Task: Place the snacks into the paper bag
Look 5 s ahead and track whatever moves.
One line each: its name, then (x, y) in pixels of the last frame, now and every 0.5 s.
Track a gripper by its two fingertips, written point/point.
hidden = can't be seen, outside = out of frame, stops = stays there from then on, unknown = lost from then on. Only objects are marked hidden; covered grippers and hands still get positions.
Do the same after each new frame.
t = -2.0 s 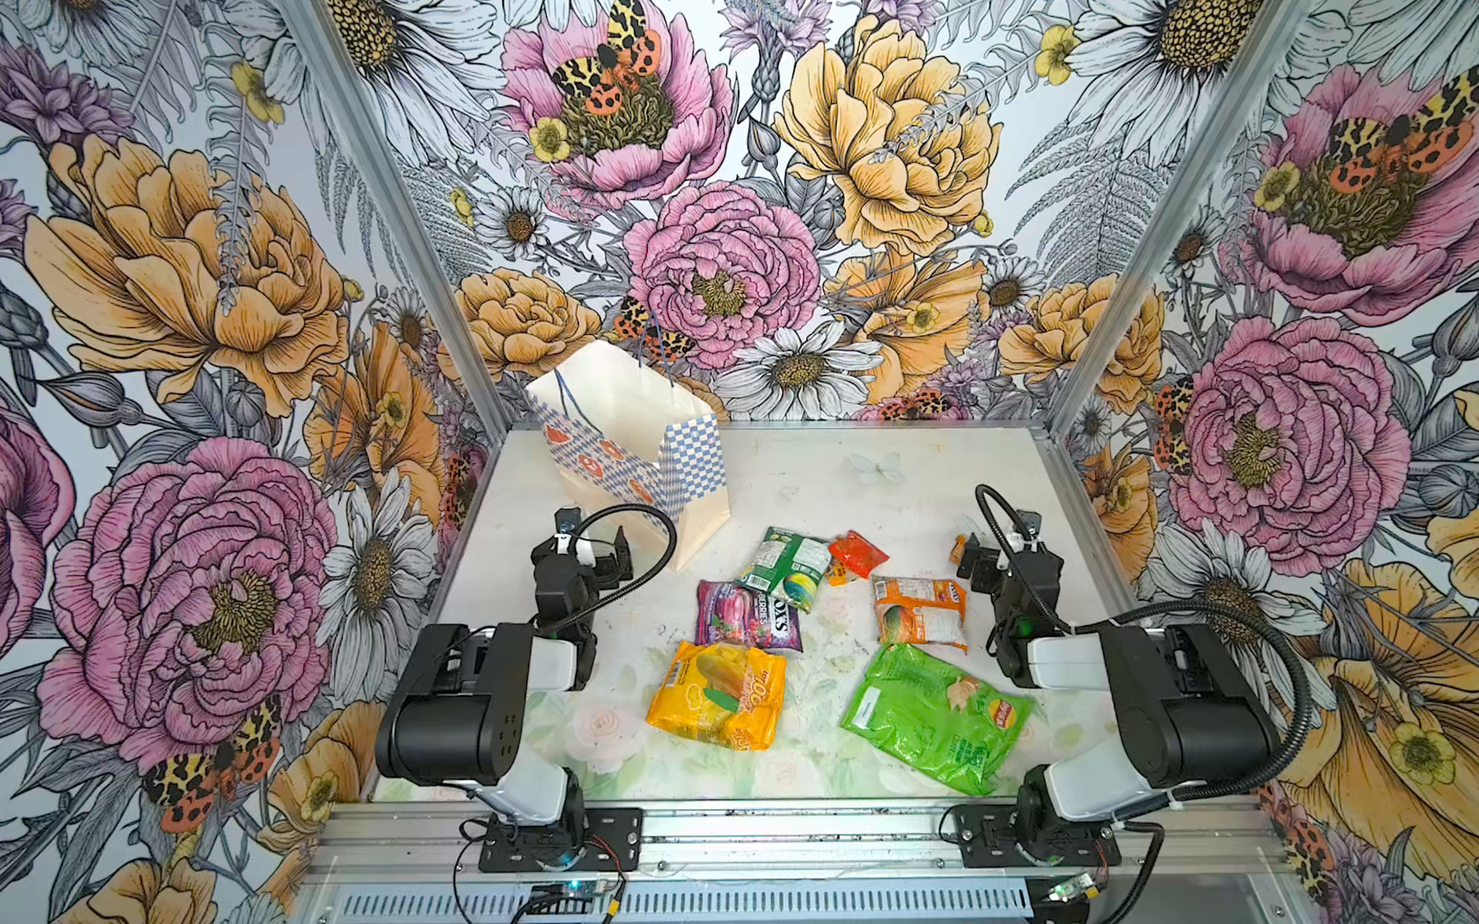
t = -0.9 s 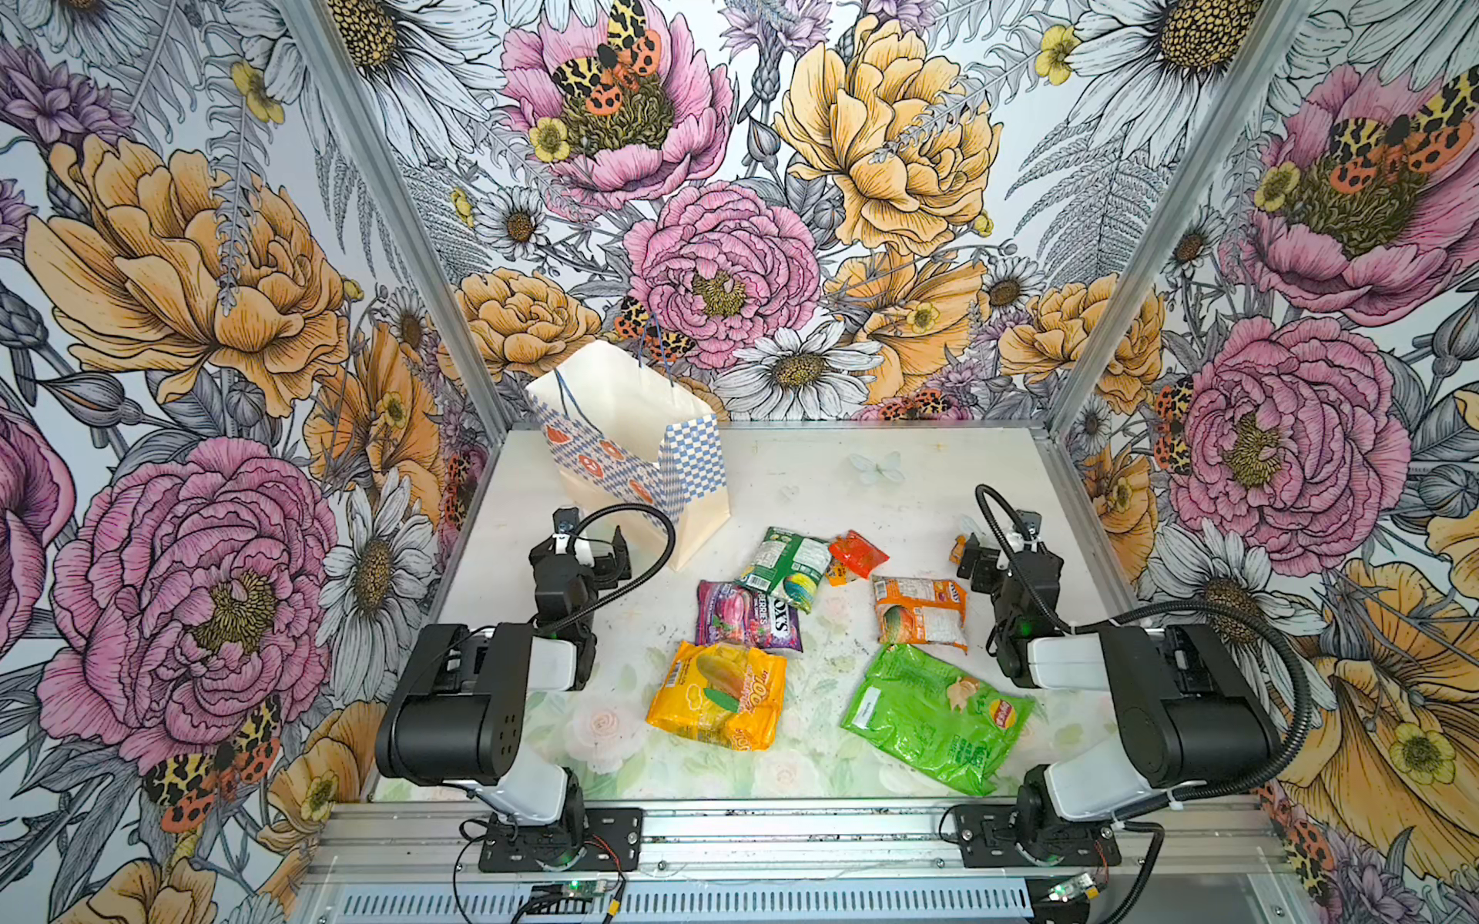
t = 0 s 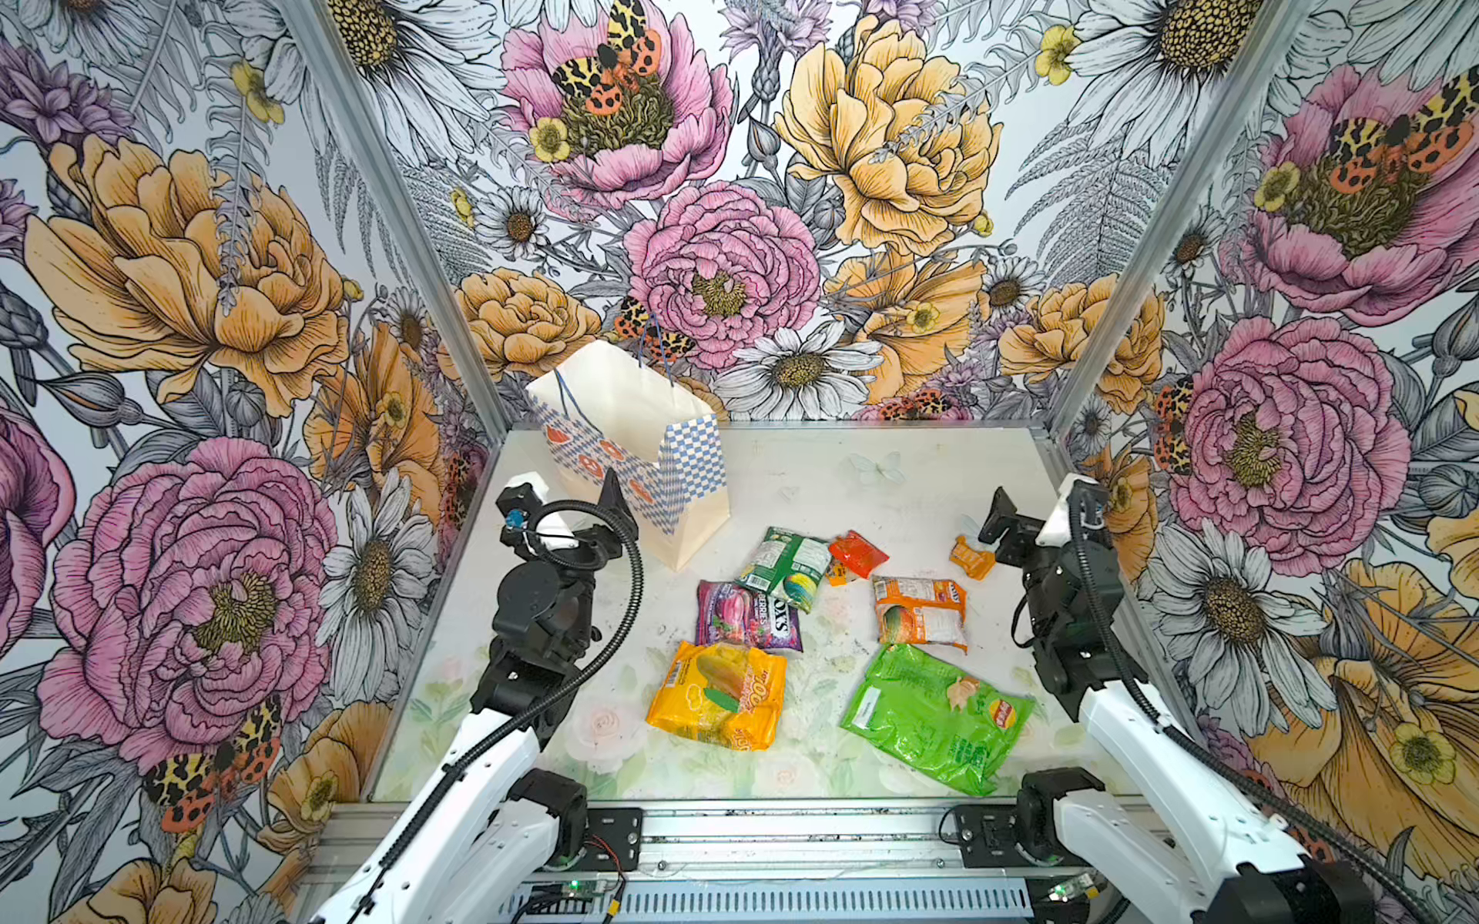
checkered paper bag: (636, 450) (636, 450) (636, 450) (636, 450) (636, 450) (634, 454) (621, 477) (613, 502) stops
robot's left gripper: (543, 488)/(612, 473) (527, 544)/(568, 511) (598, 501)/(651, 467) (590, 461)/(643, 425) (589, 456)/(622, 437) (592, 450)/(593, 449) (553, 442)/(554, 442) (575, 495)/(577, 495) (573, 506)/(575, 506) stops
robot's right gripper: (999, 491)/(1065, 508) (1003, 488)/(1054, 511) (987, 512)/(1035, 538) (988, 519)/(1033, 544) (981, 520)/(1026, 544) (982, 522)/(1028, 546) (980, 524)/(1027, 549) (954, 528)/(1000, 553) (930, 563)/(984, 585) (926, 629)/(987, 651) (912, 683)/(971, 712)

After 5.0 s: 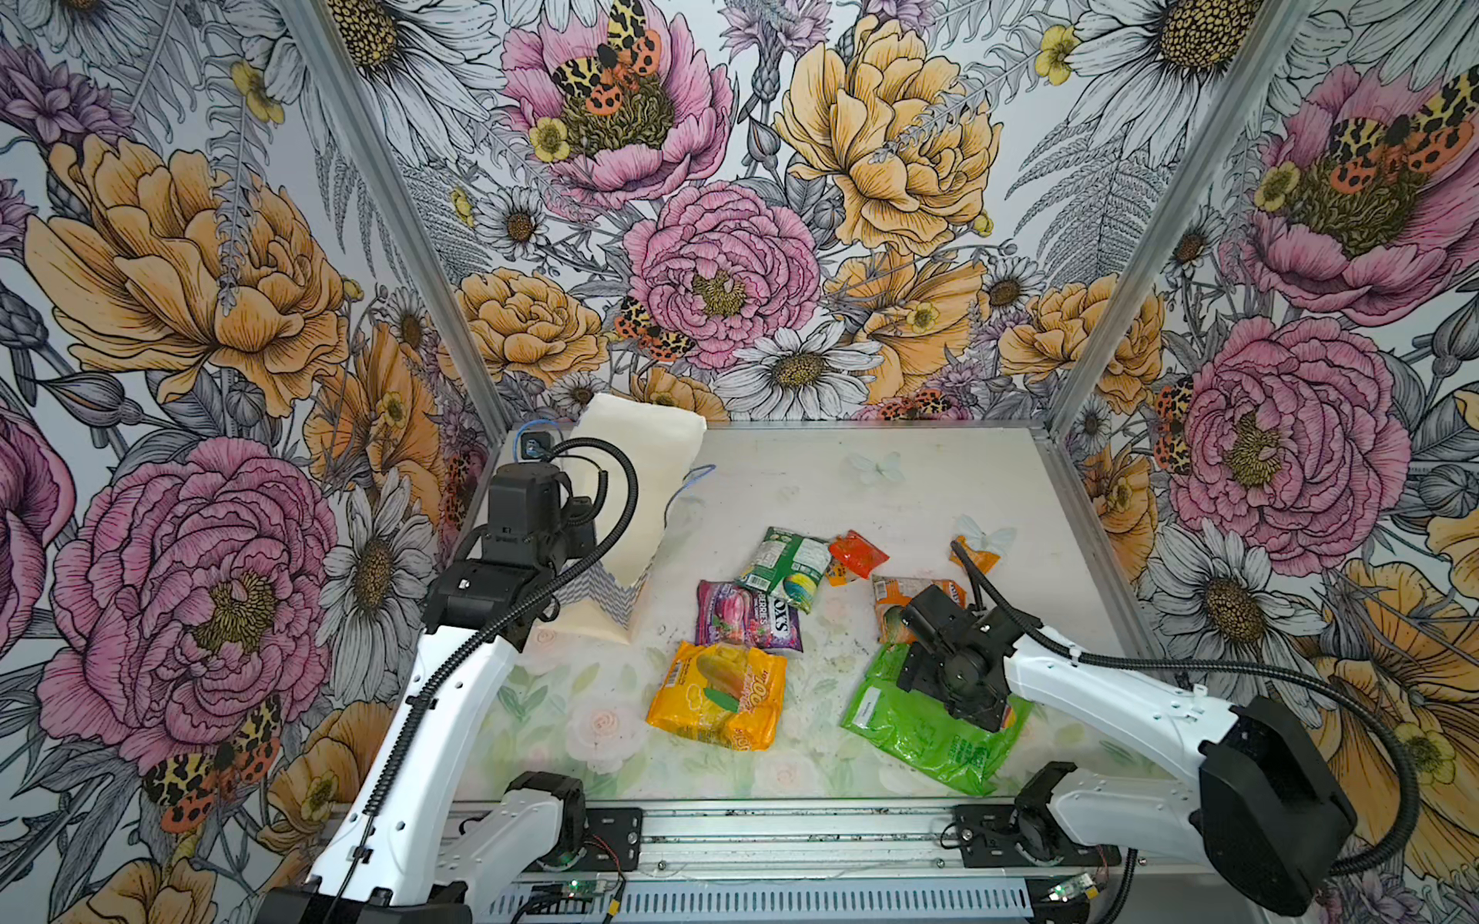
large green chips bag: (936, 716) (908, 695) (899, 688) (898, 688) (892, 683) (895, 631) (870, 533) (844, 436) (778, 398) (767, 368) (751, 399)
robot's left gripper: (563, 506)/(564, 506) (562, 506)/(563, 506) (561, 504)/(563, 504) (560, 504)/(562, 504) (554, 504)/(556, 504) (545, 504)/(546, 504) (534, 505)/(536, 505) (534, 488)/(536, 488) (579, 492)/(580, 492) (577, 492)/(578, 491) (556, 486)/(558, 486)
robot's right gripper: (912, 683)/(971, 712) (845, 640)/(900, 664) (904, 622)/(963, 645) (942, 691)/(995, 721) (935, 700)/(951, 710) (941, 631)/(943, 632) (950, 520)/(951, 520) (894, 431)/(895, 431) (839, 393)/(840, 393) (823, 372)/(824, 372) (775, 391)/(777, 391)

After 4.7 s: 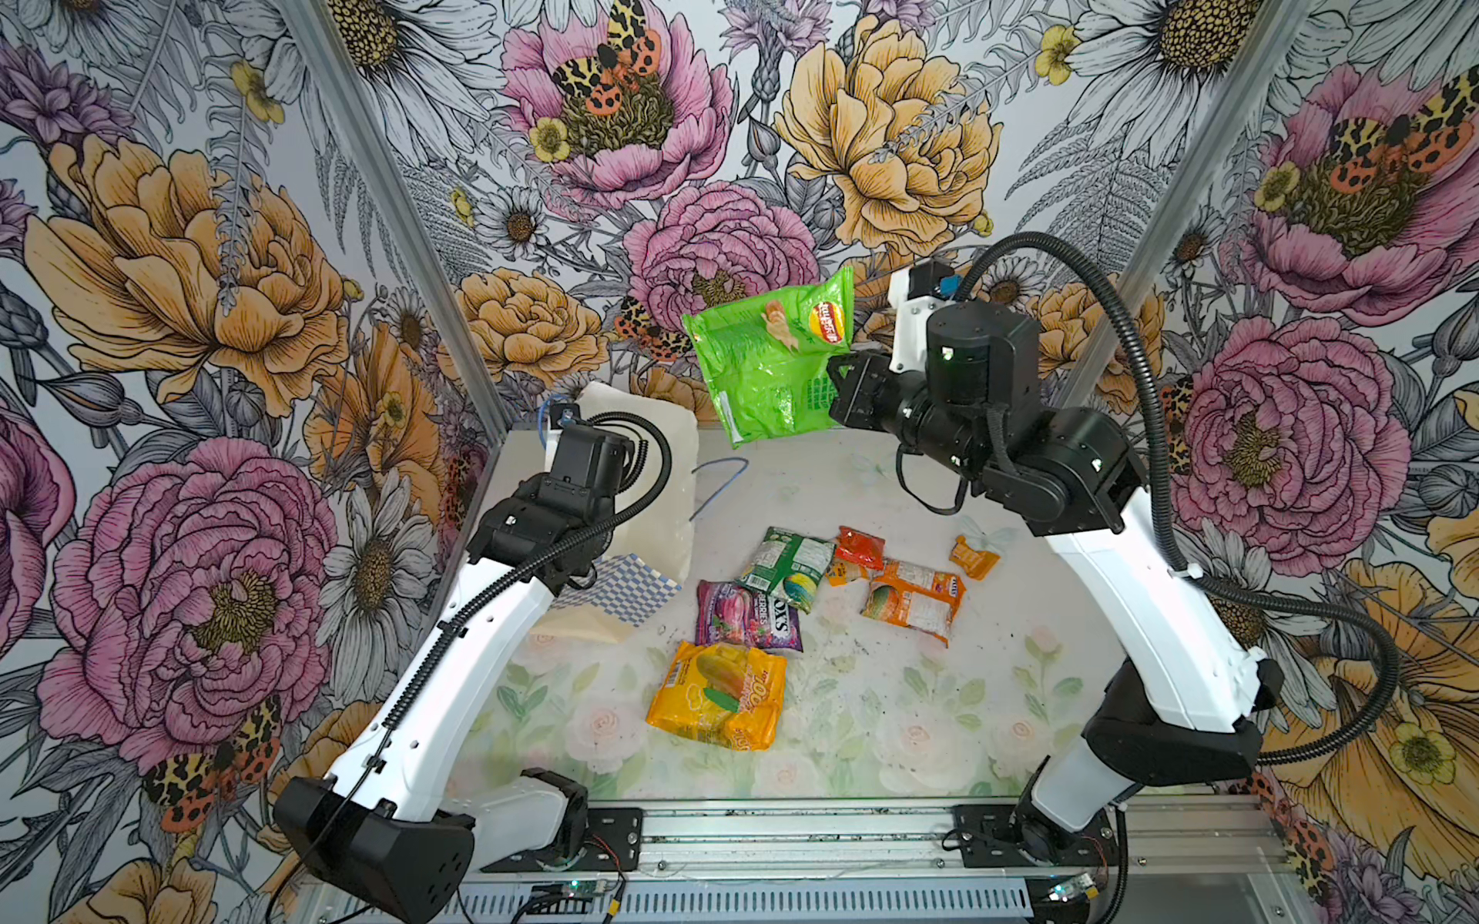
checkered paper bag: (612, 513) (626, 515) (640, 516) stops
large green chips bag: (774, 358) (739, 419) (705, 480) (678, 510) (671, 517) (663, 524) stops
robot's left gripper: (559, 490)/(561, 490) (558, 486)/(560, 486) (567, 494)/(569, 493) (599, 492)/(601, 492) (616, 498)/(617, 498) (598, 495)/(600, 495) (585, 495)/(586, 495) (566, 497)/(568, 497) stops
robot's right gripper: (831, 364)/(832, 365) (751, 427)/(752, 427) (727, 500)/(728, 501) (705, 506)/(706, 507) (700, 523)/(701, 524) (694, 510)/(713, 523) (678, 471)/(703, 480) (807, 491)/(851, 497) (813, 633)/(868, 647) (767, 677)/(819, 690) (738, 696)/(787, 709)

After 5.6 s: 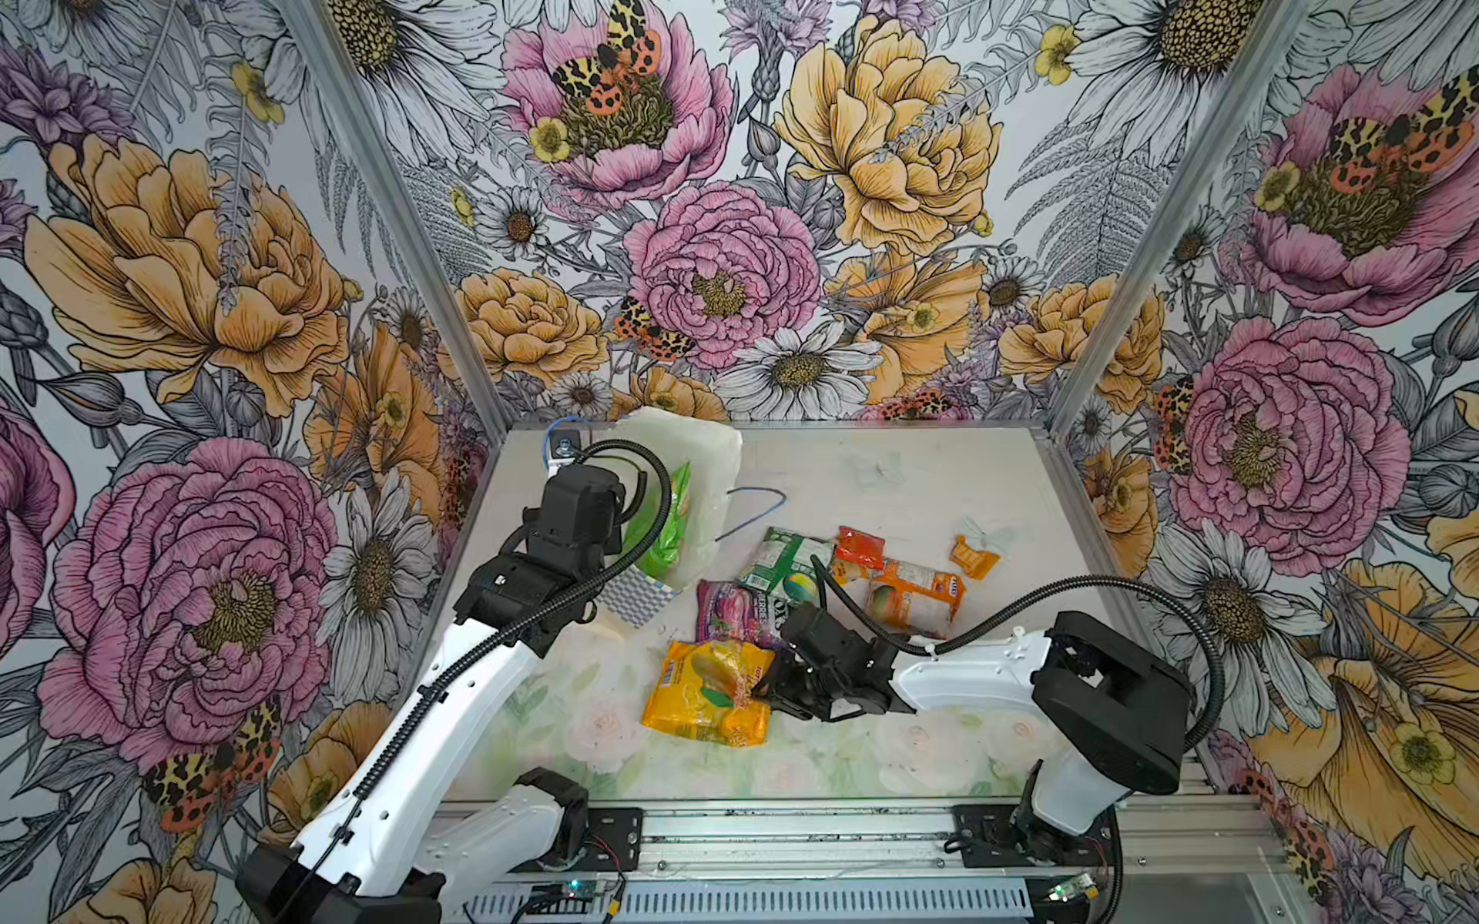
large green chips bag: (659, 522) (659, 522) (664, 526) (675, 536) (676, 536) (677, 536) stops
yellow snack bag: (709, 691) (725, 680) (767, 654) (816, 626) (841, 603) (866, 544) (862, 470) (792, 452) (712, 475) (670, 490) (655, 513)
robot's right gripper: (755, 692)/(768, 700) (778, 690)/(779, 691) (793, 659)/(793, 660) (830, 620)/(831, 620) (848, 600)/(849, 600) (885, 531)/(886, 532) (874, 454)/(875, 454) (831, 400)/(832, 400) (709, 444)/(710, 445) (666, 458)/(667, 458) (650, 472)/(651, 472)

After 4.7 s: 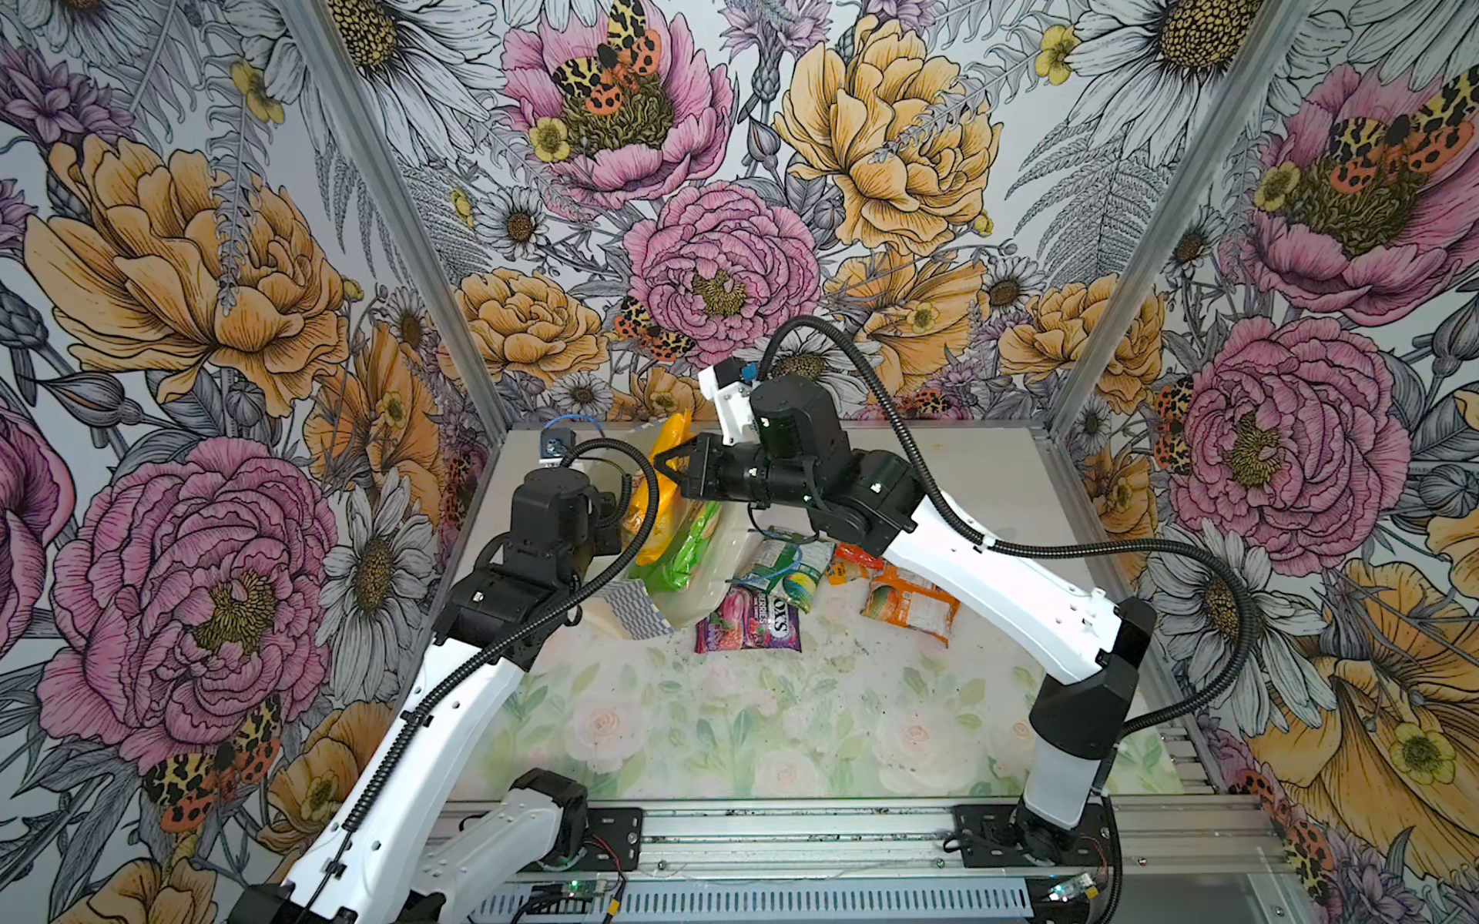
checkered paper bag: (652, 524) (647, 527) (647, 527) (647, 529) (647, 527) (640, 523) (632, 521) (624, 518) (615, 510) stops
large green chips bag: (679, 543) (682, 550) (681, 551) (679, 557) (675, 559) (671, 555) (667, 551) (665, 539) (659, 510) (649, 497) (649, 497)
yellow snack bag: (656, 492) (654, 527) (653, 529) (647, 537) (638, 530) (628, 529) (621, 527) (613, 530) (604, 514) (592, 511) (592, 511)
robot's left gripper: (586, 495)/(587, 495) (583, 493)/(585, 493) (584, 492)/(585, 492) (585, 494)/(586, 494) (585, 495)/(586, 494) (577, 494)/(578, 494) (569, 494)/(570, 494) (556, 495)/(558, 495) stops
robot's right gripper: (656, 461)/(657, 461) (658, 500)/(659, 501) (655, 497)/(656, 497) (653, 522)/(654, 522) (638, 517)/(639, 517) (618, 505)/(619, 505) (610, 512)/(631, 516) (600, 484)/(638, 487) (749, 435)/(790, 438) (805, 592)/(847, 597) (782, 627)/(821, 640)

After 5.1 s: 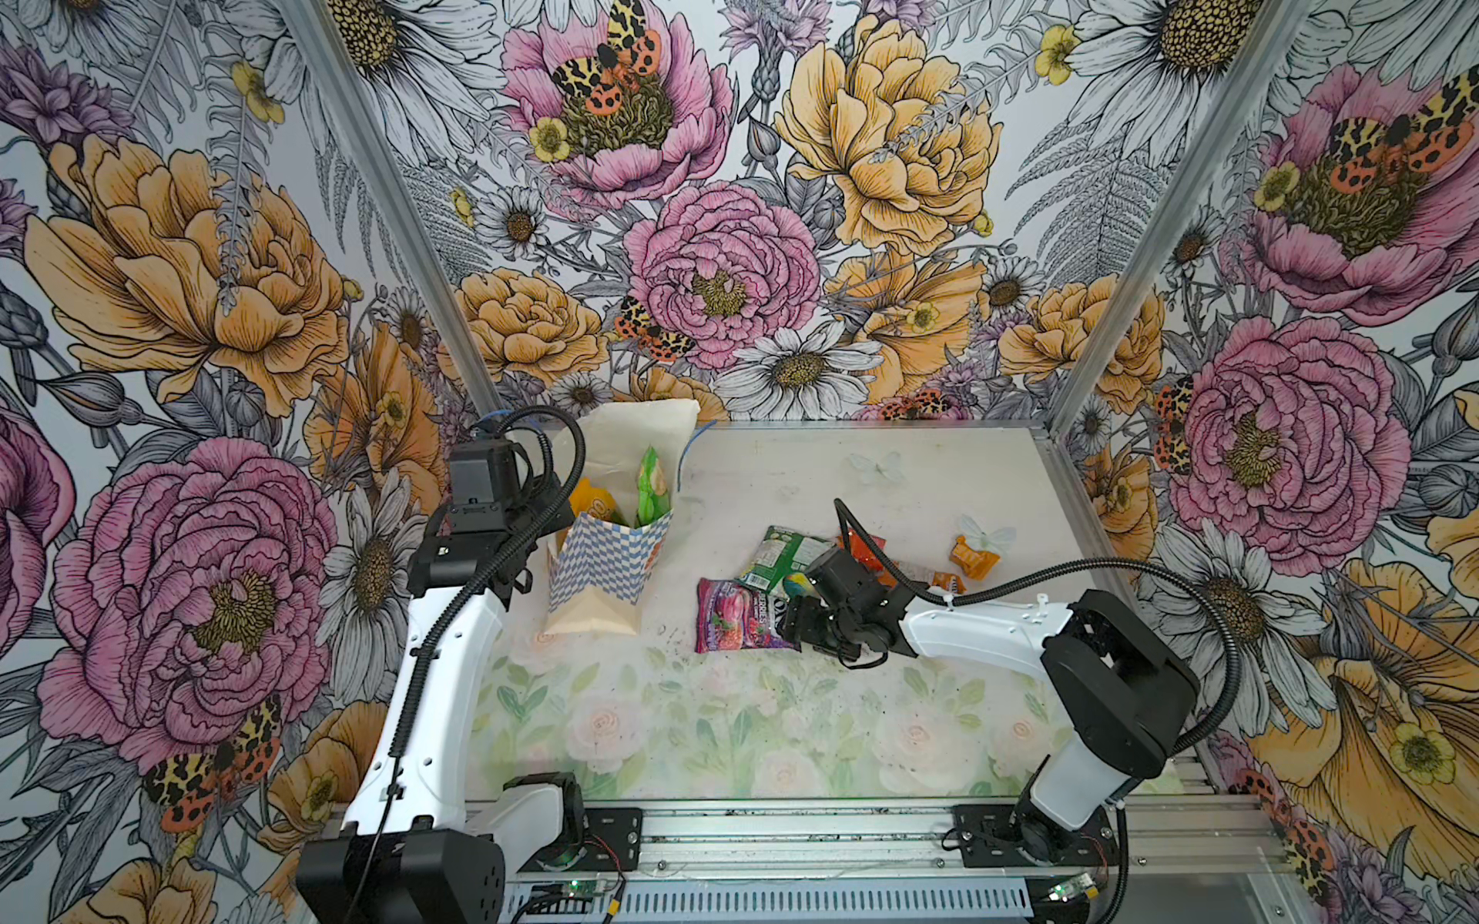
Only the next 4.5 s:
checkered paper bag: (608, 508) (608, 508) (608, 508) (608, 508) (608, 508) (608, 508) (608, 508) (611, 510) (626, 511) (640, 512)
large green chips bag: (649, 497) (649, 497) (649, 497) (649, 497) (649, 497) (649, 497) (649, 497) (653, 498) (664, 506) (676, 515)
purple candy packet: (749, 617) (749, 617) (744, 616) (739, 615) (737, 614) (745, 611) (753, 608) (772, 583) (804, 483) (779, 421)
robot's left gripper: (546, 494)/(547, 493) (551, 494)/(552, 494) (552, 494)/(553, 494) (552, 494)/(554, 494) (553, 495)/(554, 494) (553, 495)/(554, 494) (553, 495)/(554, 494) (552, 495)/(554, 494) (578, 492)/(579, 491) (588, 490)/(589, 490)
robot's right gripper: (779, 628)/(817, 641) (766, 616)/(801, 629) (763, 616)/(775, 621) (763, 615)/(764, 616) (767, 618)/(768, 618) (764, 605)/(765, 606) (770, 595)/(771, 595) (784, 580)/(785, 580) (819, 458)/(820, 458) (816, 382)/(817, 382)

